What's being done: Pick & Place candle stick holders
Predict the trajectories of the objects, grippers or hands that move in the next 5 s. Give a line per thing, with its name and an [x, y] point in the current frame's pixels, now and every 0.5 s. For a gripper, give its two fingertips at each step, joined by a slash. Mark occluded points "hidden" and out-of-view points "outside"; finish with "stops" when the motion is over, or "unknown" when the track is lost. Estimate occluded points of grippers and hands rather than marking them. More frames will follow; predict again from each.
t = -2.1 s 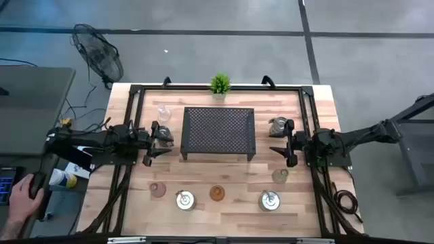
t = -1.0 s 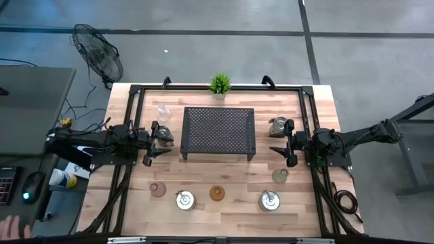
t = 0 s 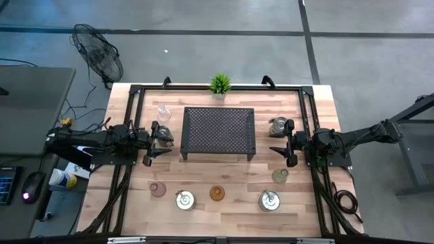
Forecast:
robot's right gripper: [269, 147]/[268, 136] [269, 147]/[268, 136] [269, 147]/[268, 136] [272, 126]/[276, 117] [278, 113]/[284, 106] [282, 101]/[291, 94] [282, 97]/[291, 91] [282, 104]/[291, 100] [290, 115]/[299, 112] [290, 122]/[299, 117] [287, 119]/[295, 114]

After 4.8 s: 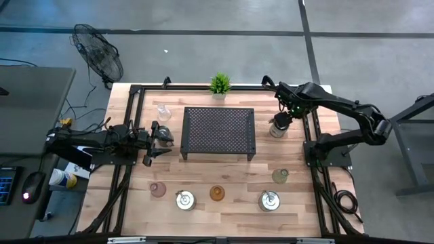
robot's right gripper: [288, 120]/[297, 116] [288, 117]/[296, 112] [286, 118]/[293, 112] [287, 123]/[295, 119] [287, 126]/[295, 122] [287, 127]/[292, 124] [286, 127]/[290, 126] stops

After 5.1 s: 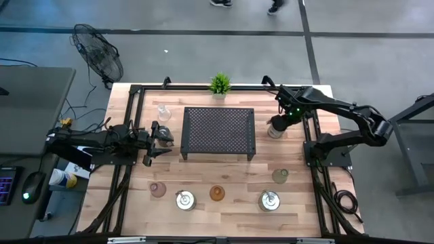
silver metal candle holder: [276, 128] [276, 130] [276, 132] [276, 127] [275, 121] [271, 116] [261, 111] [253, 109] [247, 110] [243, 110] [243, 114]
robot's right gripper: [286, 125]/[287, 125] [286, 125]/[286, 125] [286, 127]/[286, 127] [288, 123]/[288, 123] [288, 116]/[288, 116] [285, 107]/[285, 107] [274, 102]/[274, 102] [261, 97]/[261, 97] [257, 100]/[257, 100] [252, 100]/[252, 100] [251, 103]/[251, 103]

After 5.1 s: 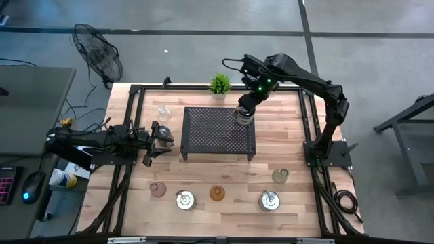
robot's right gripper: [252, 105]/[252, 105] [252, 105]/[252, 105] [252, 105]/[252, 105] [253, 105]/[253, 105] [253, 105]/[253, 105] [252, 107]/[252, 107] [252, 105]/[252, 105] [251, 106]/[251, 106] [250, 107]/[253, 105] [253, 104]/[257, 101] [261, 101]/[265, 97]

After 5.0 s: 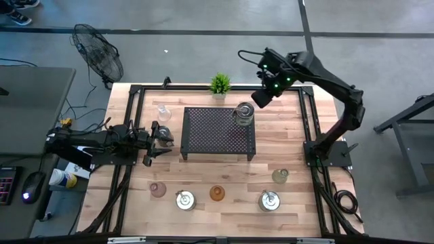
robot's right gripper: [260, 101]/[264, 97] [267, 105]/[271, 101] [266, 115]/[270, 110] [277, 132]/[280, 127] [289, 147]/[292, 142] [290, 158]/[292, 153] [286, 166]/[288, 161] [286, 170]/[287, 165] stops

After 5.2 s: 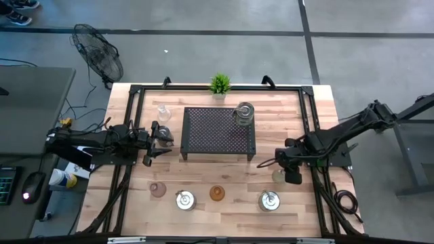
green glass candle holder: [280, 176] [280, 176] [280, 176] [281, 177] [282, 178] [282, 178] [279, 172] [276, 165] [273, 159] [255, 149] [241, 142]
robot's right gripper: [285, 171]/[285, 165] [284, 171]/[284, 165] [284, 173]/[284, 167] [285, 173]/[285, 172] [286, 175]/[286, 175] [286, 175]/[286, 174] [287, 169]/[287, 169] [286, 162]/[286, 161] [279, 153]/[279, 152] [262, 142]/[262, 142] [240, 130]/[240, 130]

